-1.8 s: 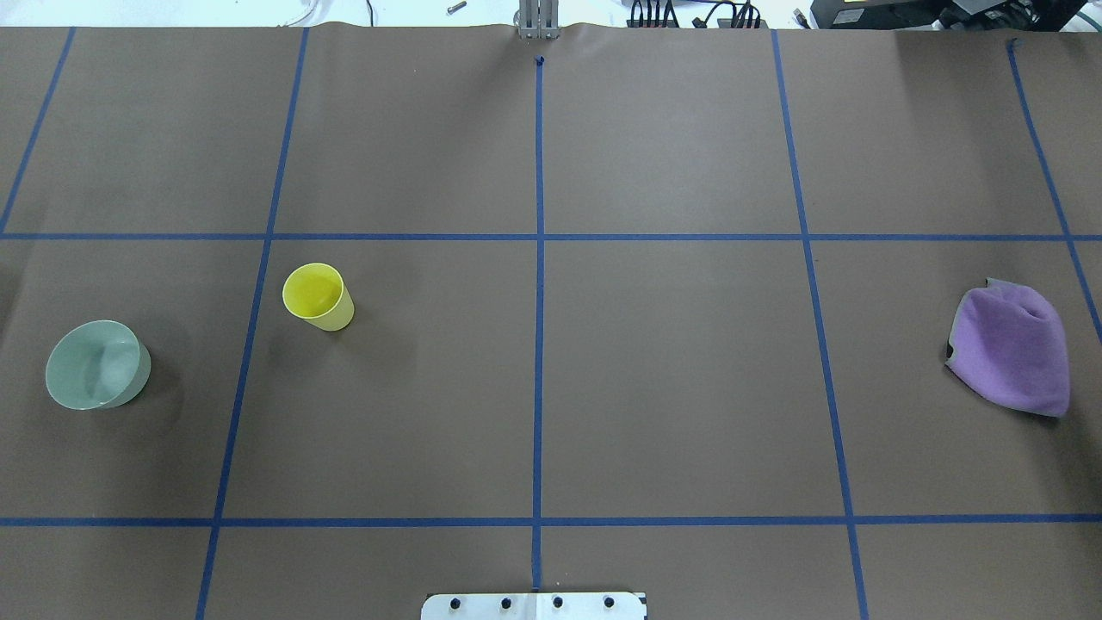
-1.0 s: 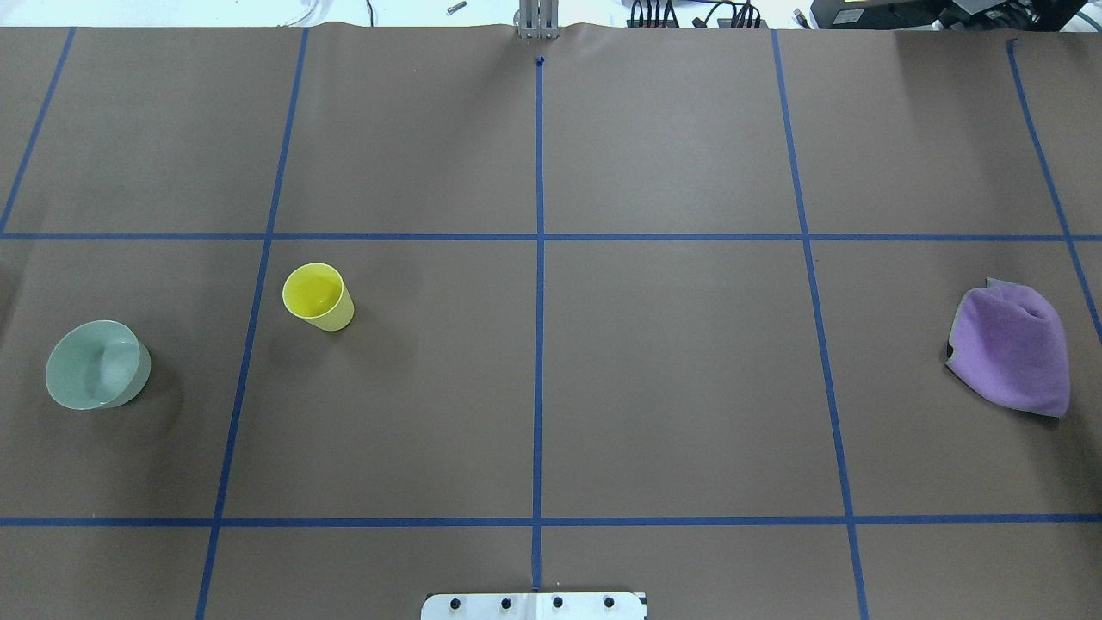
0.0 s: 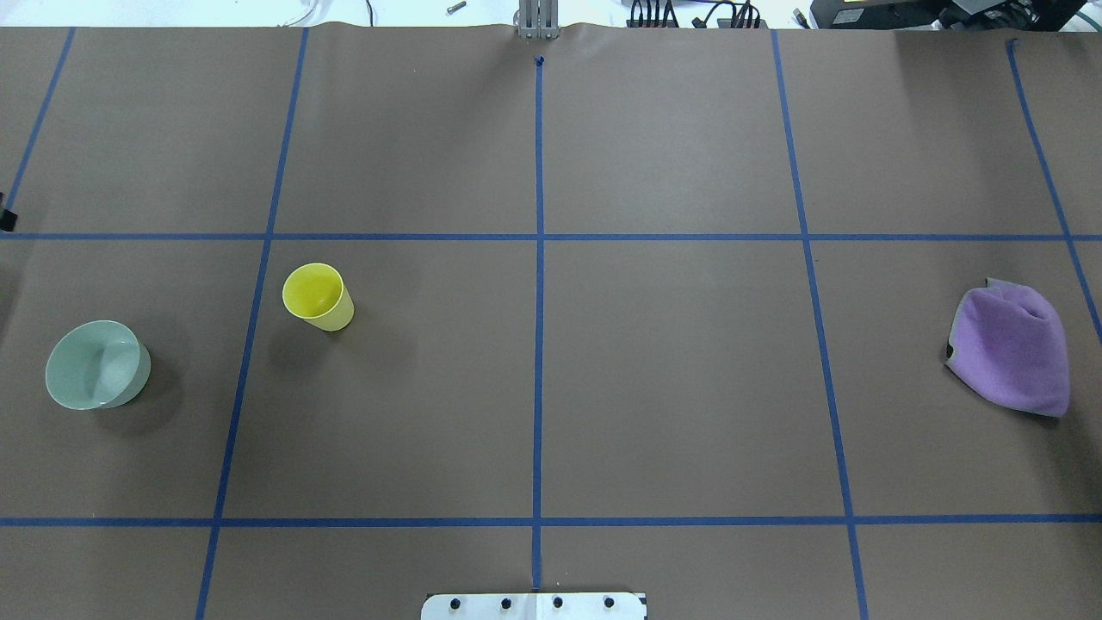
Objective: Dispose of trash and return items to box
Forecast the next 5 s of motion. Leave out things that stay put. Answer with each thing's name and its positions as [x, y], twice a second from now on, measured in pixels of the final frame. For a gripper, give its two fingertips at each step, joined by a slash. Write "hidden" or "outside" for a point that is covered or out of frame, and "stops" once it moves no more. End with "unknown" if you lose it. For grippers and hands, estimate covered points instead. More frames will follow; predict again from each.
yellow cup: [319, 296] [319, 296] [319, 296] [319, 296] [319, 293] [312, 277] [146, 207] hidden hidden hidden hidden
robot's left gripper: outside/[17, 226] [134, 273]/[202, 271] [223, 302]/[290, 299] [248, 293]/[309, 290] [273, 293]/[298, 292] [283, 276]/[285, 276] [111, 200]/[113, 200] outside outside outside outside
robot's right gripper: outside outside outside outside outside outside outside [1046, 265]/outside [1032, 283]/[1097, 290] [1031, 296]/[1097, 303] [1018, 314]/[1084, 319]

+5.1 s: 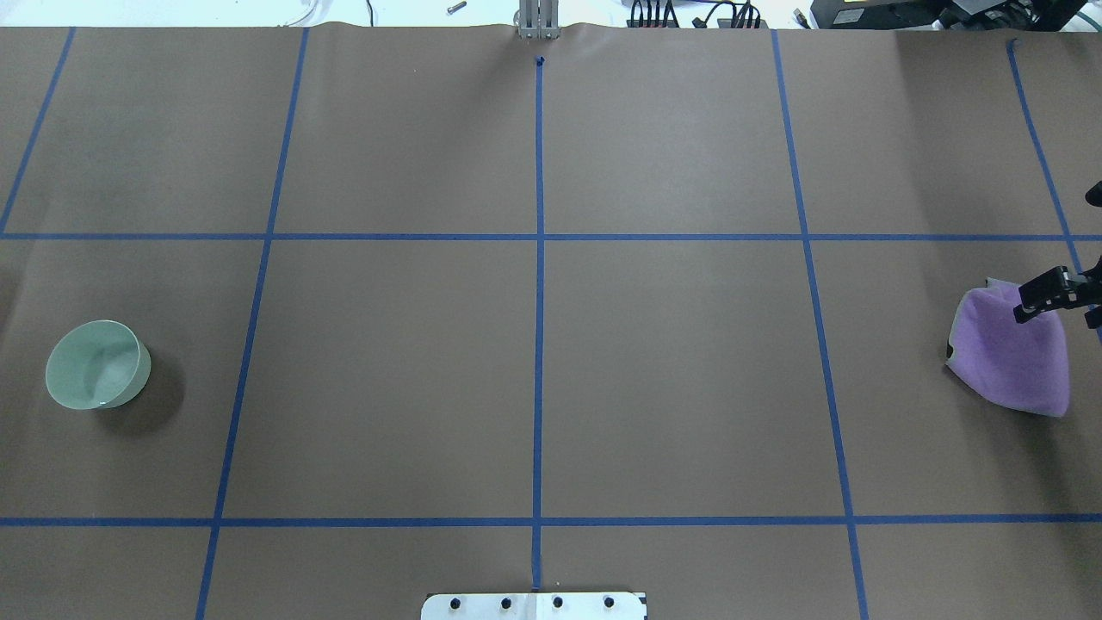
purple cloth: [1009, 348] [1009, 348] [1012, 347] [1062, 340] hidden hidden hidden hidden hidden hidden hidden
robot's left gripper: outside outside outside outside outside outside outside [3, 301]/[64, 307] [32, 342]/[89, 349] [51, 360]/[78, 364] [70, 361]/[72, 361]
robot's right gripper: [1015, 317]/[1080, 322] [1006, 326]/[1066, 329] [1029, 329]/[1036, 330] [1100, 316]/outside outside outside outside outside outside outside outside

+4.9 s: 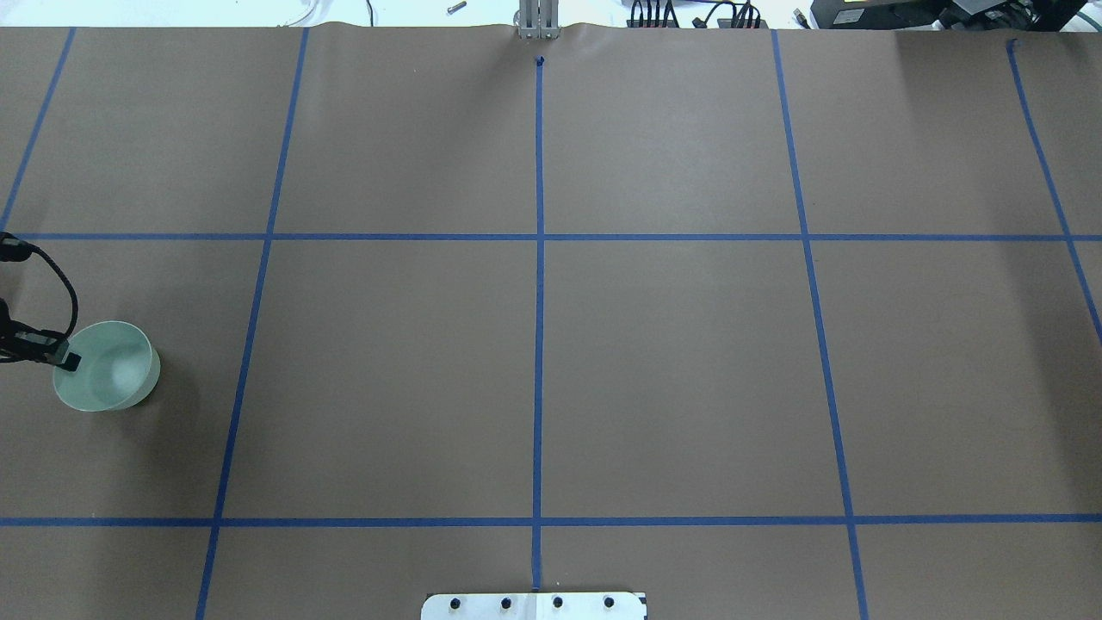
pale green bowl: [107, 365] [52, 331] hidden hidden hidden hidden hidden hidden hidden hidden hidden
robot's left gripper: [71, 363]/[73, 364] [25, 333]/[27, 333] outside outside outside outside outside outside outside outside outside

